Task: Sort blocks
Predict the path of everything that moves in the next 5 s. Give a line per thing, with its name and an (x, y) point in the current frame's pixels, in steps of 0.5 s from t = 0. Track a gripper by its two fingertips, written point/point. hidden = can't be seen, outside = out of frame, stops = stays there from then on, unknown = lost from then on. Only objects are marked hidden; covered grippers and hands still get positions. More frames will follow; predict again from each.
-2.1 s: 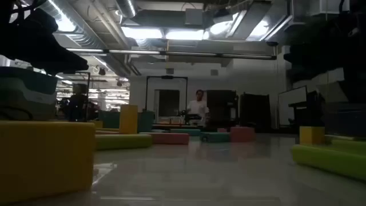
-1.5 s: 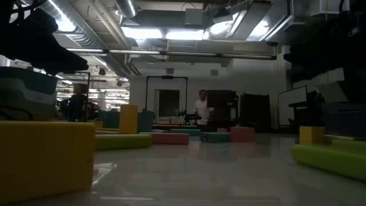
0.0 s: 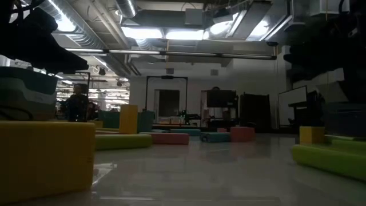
red rectangular block: hidden hidden hidden hidden hidden hidden (242, 117) (257, 84) (291, 73) (340, 88) hidden
robot's right gripper: (291, 52)/(284, 58) (286, 42)/(281, 49) (262, 41)/(259, 42) (238, 101)/(234, 100) (241, 125)/(236, 123) (243, 134)/(237, 132) (238, 124)/(237, 123) (252, 83)/(249, 84) (295, 73)/(291, 75) (364, 86)/(359, 87) outside

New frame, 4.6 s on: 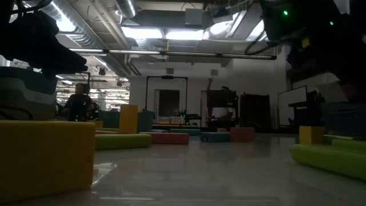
yellow cube block: (312, 136) (312, 136) (312, 136) (312, 136) (312, 136) (312, 136) (312, 136) (312, 136) (304, 135) (293, 134) (289, 134)
translucent gray bin: (353, 121) (353, 121) (353, 121) (353, 121) (353, 121) (353, 121) (353, 121) (353, 121) (345, 121) (335, 121) (331, 121)
long green block: (342, 141) (342, 141) (342, 141) (342, 141) (342, 141) (342, 141) (342, 141) (342, 141) (333, 141) (322, 140) (317, 140)
robot's left gripper: (87, 70)/(86, 64) (89, 63)/(88, 57) (96, 58)/(92, 52) (91, 63)/(86, 58) (84, 82)/(84, 76) (64, 111)/(65, 111) (53, 126)/(53, 130) (60, 128)/(58, 130) (73, 113)/(71, 112) (115, 86)/(117, 88) (123, 89)/(128, 89)
robot's right gripper: outside outside outside outside outside outside outside/(365, 112) outside/(361, 112) (364, 114)/(351, 111) (323, 105)/(312, 104) (320, 105)/(310, 103)

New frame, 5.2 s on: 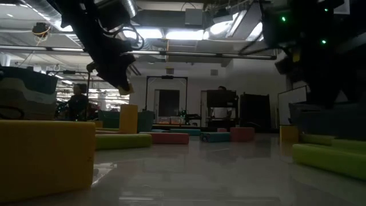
flat pink block: (225, 131) (225, 131) (225, 131) (225, 131) (225, 131) (225, 131) (225, 131) (225, 131) (225, 131) (224, 131) (223, 106)
small yellow block: (126, 89) (124, 91) (122, 100) hidden hidden hidden hidden hidden hidden hidden hidden
robot's left gripper: (122, 89)/(127, 90) (121, 91)/(125, 92) (117, 100)/(122, 101) (121, 103)/(126, 105) stops
robot's right gripper: (333, 109)/(324, 106) outside outside outside (289, 84)/(291, 80) (233, 75)/(242, 76) (218, 91)/(227, 93) (217, 117)/(227, 118) (219, 129)/(229, 130) (222, 132)/(227, 132) (217, 103)/(221, 105)

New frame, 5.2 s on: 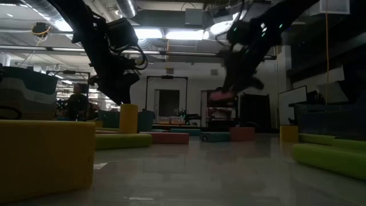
flat pink block: (223, 96) (283, 67) (331, 68) hidden hidden hidden hidden hidden hidden hidden hidden
robot's left gripper: (121, 104)/(128, 106) (123, 103)/(130, 106) (126, 103)/(131, 106) (130, 91)/(132, 94) (100, 98)/(104, 100) (90, 103)/(98, 105) (88, 112)/(95, 116) (90, 120)/(96, 124) (90, 124)/(95, 127) (93, 121)/(96, 122) (118, 97)/(120, 95)
robot's right gripper: (224, 88)/(229, 93) (290, 56)/(294, 63) (348, 60)/(349, 64) outside outside outside outside outside outside (310, 72)/(305, 77) (262, 85)/(252, 83)

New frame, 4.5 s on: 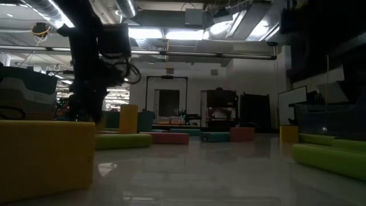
red rectangular block: (242, 134) (242, 134) (242, 134) (242, 134) (238, 134) (246, 101) (291, 82) (325, 89) hidden hidden hidden
robot's left gripper: (94, 120)/(97, 121) (121, 96)/(124, 93) (133, 91)/(138, 90) (124, 99)/(131, 98) (132, 97)/(135, 93) (131, 92)/(131, 85) (131, 93)/(129, 85) (122, 83)/(116, 71) (123, 74)/(116, 54) (117, 131)/(103, 125) (112, 129)/(102, 128)
robot's right gripper: (305, 70)/(300, 76) (261, 88)/(250, 87) (249, 124)/(237, 117) (250, 131)/(239, 127) (250, 141)/(246, 139) (264, 104)/(259, 104) (313, 77)/(308, 78) (349, 80)/(342, 79) outside/(364, 93) stops

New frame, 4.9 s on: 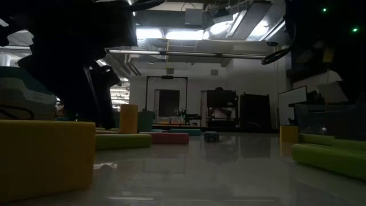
teal block: (212, 137) (212, 137) (212, 137) (212, 137) (212, 137) (212, 137) (212, 137) (212, 137) (212, 137) (218, 137) (227, 130)
long green block: (118, 141) (118, 141) (118, 141) (109, 140) (70, 26) hidden hidden hidden hidden hidden hidden
robot's left gripper: (111, 129)/(99, 127) (114, 132)/(109, 132) (107, 154)/(102, 158) (99, 142)/(95, 144) (60, 34)/(49, 17) outside outside outside outside outside (18, 53)/(14, 38)
robot's right gripper: outside/(363, 94) outside/(359, 97) outside/(359, 97) (328, 83)/(322, 80) (258, 70)/(254, 68) (227, 52)/(223, 51) (217, 75)/(213, 73) (222, 104)/(208, 99) (220, 140)/(202, 131) (231, 145)/(213, 140) (239, 140)/(229, 138)

